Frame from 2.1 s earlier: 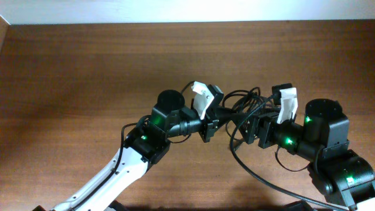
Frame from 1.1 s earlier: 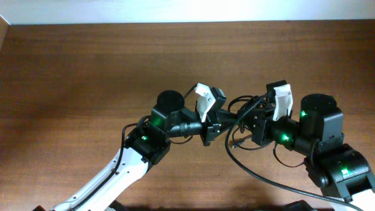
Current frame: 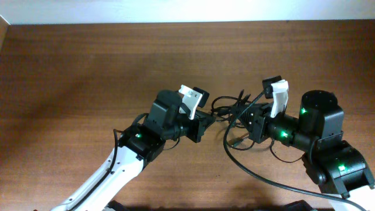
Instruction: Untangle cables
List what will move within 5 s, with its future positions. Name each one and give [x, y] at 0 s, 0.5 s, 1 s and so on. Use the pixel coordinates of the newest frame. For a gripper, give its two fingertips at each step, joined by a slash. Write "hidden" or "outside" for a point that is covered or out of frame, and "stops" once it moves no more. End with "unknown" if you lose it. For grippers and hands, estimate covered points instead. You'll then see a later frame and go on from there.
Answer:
long black cable: [236, 118] [234, 145] [234, 146] [232, 148] [232, 150] stops
thin black cable: [233, 110] [231, 110] [229, 114] [229, 121] [229, 123] [229, 126] [230, 128] [230, 128] [230, 128] [230, 128] [231, 125]
coiled black cable with gold plugs: [233, 111] [231, 112] [229, 116] [227, 123] [227, 128] [226, 133] [226, 136] [226, 136] [226, 136] [226, 136] [228, 133]
robot's left gripper: [214, 118]/[214, 119] [213, 120]/[213, 120] [207, 116]/[207, 116] [180, 102]/[194, 104] [170, 104]/[197, 108] [168, 108]/[196, 112] [170, 126]/[198, 131] [169, 129]/[197, 135] [169, 129]/[197, 134] [170, 131]/[197, 136] [173, 133]/[200, 138]
robot's right gripper: [234, 109]/[234, 109] [234, 108]/[234, 108] [235, 121]/[236, 121] [236, 126]/[236, 125] [226, 124]/[242, 120] [225, 127]/[245, 123] [227, 141]/[250, 142] [235, 155]/[256, 159] [232, 147]/[249, 158] [239, 156]/[240, 156] [230, 143]/[230, 143]

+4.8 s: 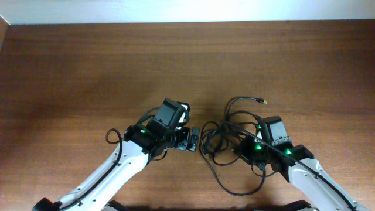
long black cable: [233, 154] [236, 148] [236, 145] [236, 144] [229, 137] [231, 135] [232, 132] [233, 126] [234, 125] [224, 124] [212, 122]
thin black cable: [230, 128] [232, 122] [233, 120] [234, 120] [220, 126] [221, 129] [222, 129] [223, 129] [223, 130] [206, 131] [186, 129]
coiled black cable with gold plugs: [226, 136] [230, 130] [232, 129] [233, 129] [220, 139] [223, 139] [223, 138] [224, 138] [224, 140] [207, 142] [186, 140]
robot's left gripper: [171, 132]/[198, 137] [175, 134]/[202, 140] [194, 128]/[218, 136] [204, 123]/[225, 135] [202, 121]/[224, 133] [197, 127]/[220, 135] [192, 125]/[216, 133] [192, 125]/[216, 132] [211, 127]/[232, 134] [191, 144]/[215, 148] [158, 126]/[183, 126]
robot's right gripper: [234, 151]/[234, 151] [232, 130]/[232, 130] [240, 123]/[240, 123] [238, 123]/[238, 123] [229, 121]/[229, 121] [228, 116]/[228, 116] [229, 111]/[229, 111] [227, 96]/[227, 96] [225, 96]/[225, 96] [225, 97]/[225, 97] [230, 101]/[230, 101]

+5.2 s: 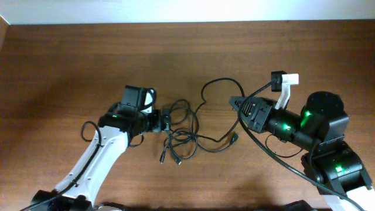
long black cable: [209, 120] [211, 118] [211, 119] [212, 120] [221, 116] [248, 102] [267, 93] [304, 93] [364, 110] [362, 122] [361, 134]
robot's left gripper: [145, 121]/[171, 119] [154, 124]/[178, 125] [160, 123]/[181, 135] [152, 122]/[174, 135] [150, 127]/[172, 139] stops
robot's right gripper: [231, 100]/[232, 100] [232, 99]/[232, 99] [234, 104]/[234, 104] [235, 108]/[235, 108] [241, 99]/[241, 99] [272, 79]/[272, 79] [290, 65]/[290, 65] [363, 52]/[363, 52] outside outside outside

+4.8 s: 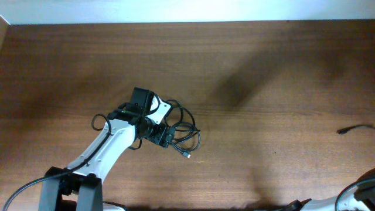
long black cable: [361, 130] [361, 140] [361, 148] stops
robot's left gripper: [151, 127]/[173, 138] [151, 127]/[173, 138] [151, 126]/[174, 137] [156, 127]/[178, 137] [140, 116]/[167, 123] [118, 126]/[148, 123] [118, 129]/[147, 126] stops
robot's right gripper: outside outside outside [294, 71]/[319, 80] [219, 94]/[241, 84] [188, 105]/[208, 108] [185, 122]/[192, 126] [195, 126]/[205, 131] [191, 133]/[195, 135] [190, 132]/[198, 138] [189, 136]/[190, 136]

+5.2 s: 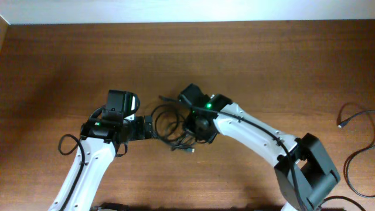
thin black cable: [174, 126] [184, 121] [194, 117] [203, 105] [210, 105] [219, 94] [253, 86] [261, 88] [303, 94] [328, 93] [346, 91]
coiled black cable with gold plugs: [173, 129] [181, 125] [188, 121] [195, 121] [209, 130] [212, 131] [227, 113] [239, 110] stops
robot's left gripper: [120, 129]/[149, 127] [151, 129]/[175, 138] [159, 128]/[182, 138] [159, 127]/[183, 136] stops
robot's right gripper: [195, 133]/[195, 133] [210, 99]/[210, 99] [219, 102]/[219, 102] [217, 82]/[218, 82] [219, 73]/[219, 73] [226, 55]/[226, 55] [290, 25]/[290, 25] [284, 42]/[284, 42] [339, 50]/[340, 50] outside outside

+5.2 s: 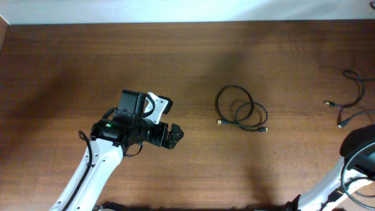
thin black cable: [353, 90] [358, 97] [363, 105] stops
coiled black cable with gold plugs: [241, 110] [241, 110] [241, 110] [241, 110] [241, 110] [240, 111] [239, 111] [238, 111] [237, 91] [249, 70] [302, 52]
robot's right gripper: outside outside outside outside [322, 62]/[348, 75] [264, 84]/[289, 82] [247, 107]/[270, 104] [254, 115]/[258, 114] [253, 106]/[253, 106] [272, 58]/[272, 58] [351, 59]/[351, 59]

